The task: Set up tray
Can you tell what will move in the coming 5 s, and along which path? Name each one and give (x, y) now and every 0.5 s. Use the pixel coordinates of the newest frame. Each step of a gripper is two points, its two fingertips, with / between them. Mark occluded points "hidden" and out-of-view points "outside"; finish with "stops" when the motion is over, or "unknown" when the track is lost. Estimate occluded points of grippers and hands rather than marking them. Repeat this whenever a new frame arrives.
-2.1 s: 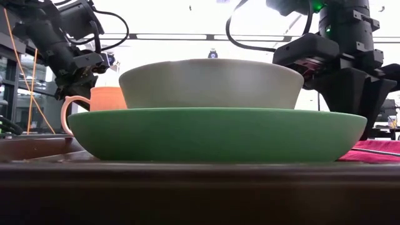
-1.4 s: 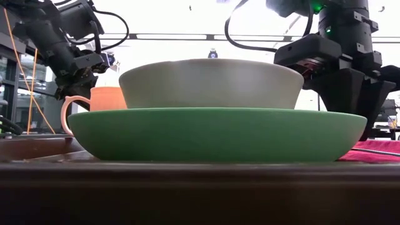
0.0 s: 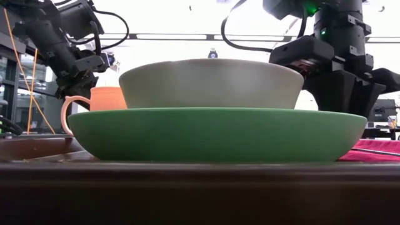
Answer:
robot's right gripper: (336, 136)/(348, 139) (339, 144)/(351, 147) (342, 145)/(354, 147) (350, 154)/(362, 155) (349, 155)/(362, 155) (351, 155)/(365, 155) (355, 155)/(368, 155) (362, 153)/(376, 153) (351, 153)/(365, 153) (353, 153)/(366, 153) (354, 130)/(368, 132)

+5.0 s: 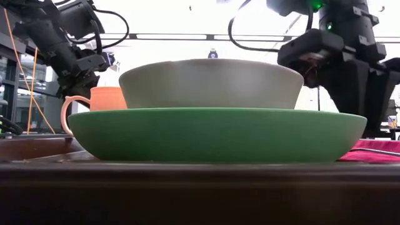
robot's left gripper: (101, 112)/(103, 111) (101, 112)/(103, 111) (100, 112)/(102, 111) (98, 79)/(100, 77) (100, 50)/(102, 47) (92, 45)/(95, 41) (58, 48)/(63, 45) (35, 53)/(42, 50) (23, 48)/(30, 46) (22, 50)/(29, 47) (20, 47)/(28, 44)
robot's right gripper: (354, 130)/(368, 132) (319, 94)/(331, 98) (291, 94)/(301, 98) (278, 97)/(286, 100) (265, 97)/(272, 99) (258, 94)/(264, 97) (258, 82)/(263, 85) (261, 85)/(265, 85) (258, 75)/(261, 76) (279, 68)/(282, 71) (283, 71)/(285, 75)

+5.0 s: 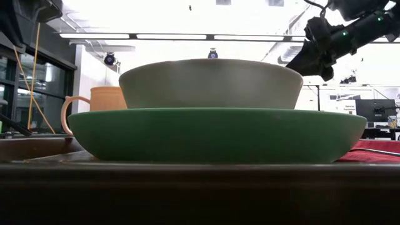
robot's left gripper: (20, 47)/(28, 44) (25, 49)/(32, 46) (22, 55)/(29, 52) outside/(8, 64) outside outside outside outside outside outside outside
robot's right gripper: (283, 71)/(285, 75) (284, 77)/(286, 82) (296, 73)/(298, 78) (295, 76)/(297, 81) (296, 87)/(298, 92) stops

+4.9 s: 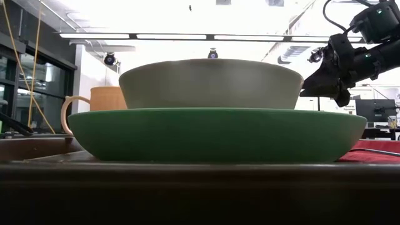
robot's left gripper: outside outside outside outside outside outside outside outside outside outside (4, 78)/(9, 78)

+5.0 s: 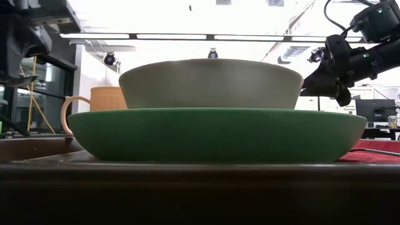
metal spoon: (14, 72) (64, 52) (114, 32) (146, 33) (179, 34) (202, 37) (210, 41) (218, 45) (225, 53) (226, 59) hidden
robot's left gripper: (4, 78)/(9, 78) (73, 55)/(76, 54) (116, 45)/(119, 44) (149, 45)/(152, 43) (182, 42)/(184, 41) (201, 44)/(203, 42) (200, 47)/(202, 45) (209, 50)/(211, 48) (223, 58)/(224, 56) (220, 61)/(222, 59) (219, 62)/(221, 61)
robot's right gripper: (297, 88)/(299, 93) (297, 88)/(299, 93) (296, 87)/(298, 92) (295, 83)/(297, 88) (296, 87)/(299, 92) (297, 88)/(299, 93) (295, 85)/(297, 90) (287, 67)/(287, 75) (268, 52)/(268, 61) (249, 57)/(250, 65) (238, 51)/(238, 60)

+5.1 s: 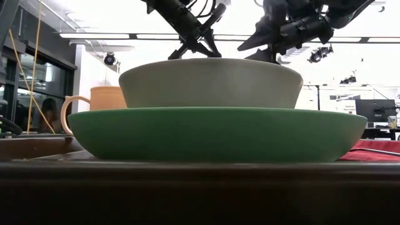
robot's left gripper: (219, 62)/(220, 61) (220, 61)/(222, 60) (220, 61)/(221, 60) (218, 64)/(219, 62) (217, 65)/(218, 63) (216, 65)/(218, 63) (216, 65)/(219, 62) (216, 65)/(220, 61) (217, 64)/(220, 61) (185, 78)/(189, 75) (151, 86)/(155, 86)
robot's right gripper: (237, 50)/(238, 60) (236, 49)/(237, 62) (224, 55)/(226, 67) (218, 65)/(221, 76) (220, 71)/(223, 78) (221, 74)/(221, 75) (221, 75)/(221, 75) (226, 74)/(226, 74) (229, 76)/(229, 76) (231, 78)/(231, 78) (228, 76)/(228, 76)

